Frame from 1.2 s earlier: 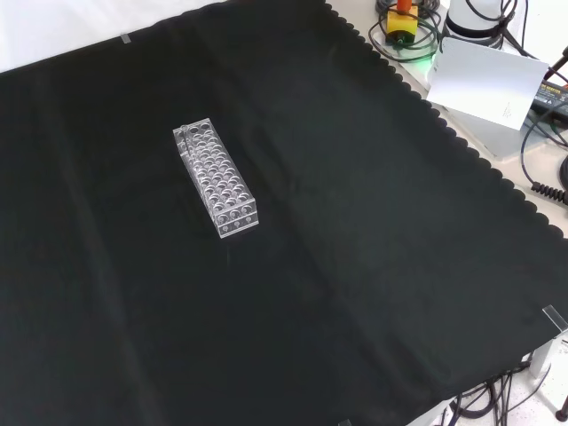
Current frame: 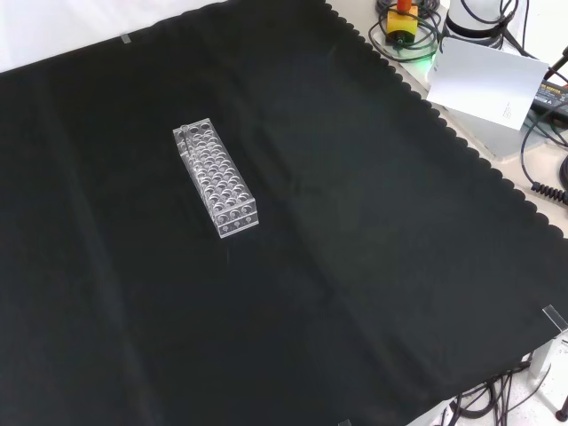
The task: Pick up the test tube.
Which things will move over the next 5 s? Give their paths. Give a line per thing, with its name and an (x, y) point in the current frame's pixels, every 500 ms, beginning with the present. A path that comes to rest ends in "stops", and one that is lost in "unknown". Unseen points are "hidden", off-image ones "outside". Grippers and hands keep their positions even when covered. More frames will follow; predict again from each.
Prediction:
robot's hand: outside outside (197, 12) (174, 48) (161, 80) (165, 110) (177, 130) (183, 136) (188, 138) stops

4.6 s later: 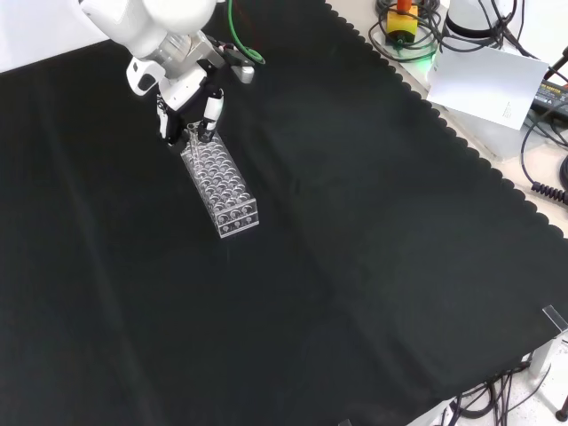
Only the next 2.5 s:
clear test tube: (194, 149) (193, 148) (192, 145) (191, 138) (189, 124) (186, 114)
robot's hand: (188, 142) (189, 141) (186, 136) (186, 129) (183, 115) (179, 94)

